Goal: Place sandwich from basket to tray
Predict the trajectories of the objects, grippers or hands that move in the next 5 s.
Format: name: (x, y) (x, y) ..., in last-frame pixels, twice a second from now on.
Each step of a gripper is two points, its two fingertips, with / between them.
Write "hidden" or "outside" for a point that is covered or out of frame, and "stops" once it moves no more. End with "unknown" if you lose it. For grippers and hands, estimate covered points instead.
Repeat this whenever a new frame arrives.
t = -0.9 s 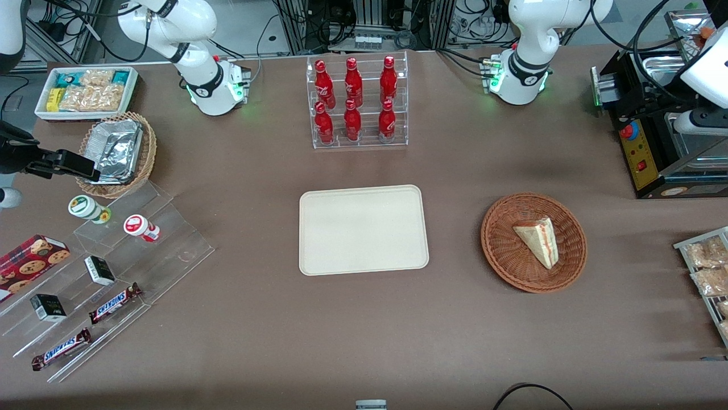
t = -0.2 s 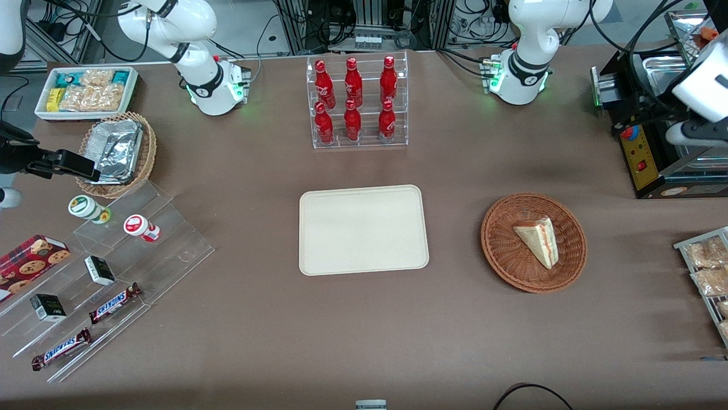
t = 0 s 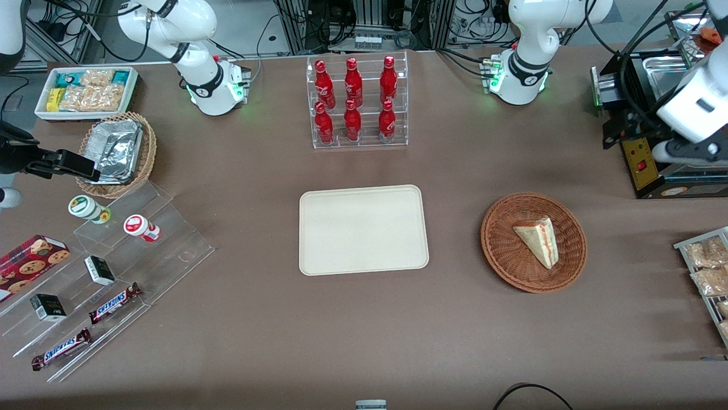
triangular sandwich: (539, 240) (539, 240) (539, 240) (539, 240) (539, 240) (539, 240) (539, 240) (539, 240) (534, 239) (480, 242) (413, 241)
gripper: (606, 145)/(654, 148) (581, 178)/(623, 181) (561, 205)/(599, 207) (553, 217)/(588, 216) (540, 226)/(570, 216) (537, 236)/(563, 222) (531, 240)/(555, 225) (534, 237)/(547, 229) (542, 230)/(549, 227) (482, 230)/(487, 229) (408, 227)/(413, 227)

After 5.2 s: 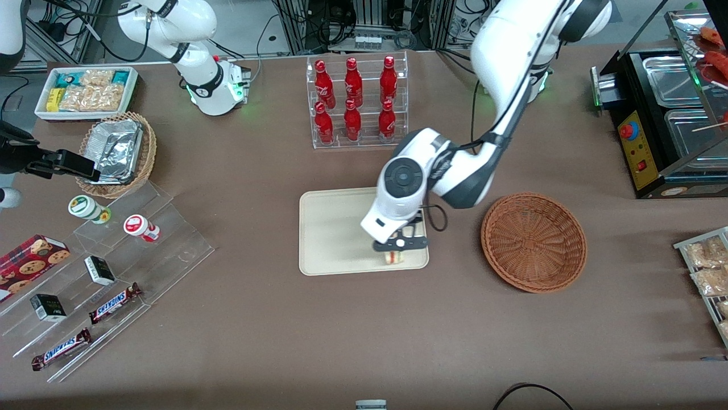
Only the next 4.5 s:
triangular sandwich: (392, 239) (377, 235) (362, 231) stops
gripper: (391, 227)/(396, 226) (356, 220)/(361, 220) (353, 218)/(358, 218) (355, 219)/(360, 219) (346, 222)/(366, 220) (334, 217)/(367, 213) (357, 216)/(393, 212) (416, 219)/(454, 217) (484, 205)/(523, 209) (550, 176)/(591, 181)

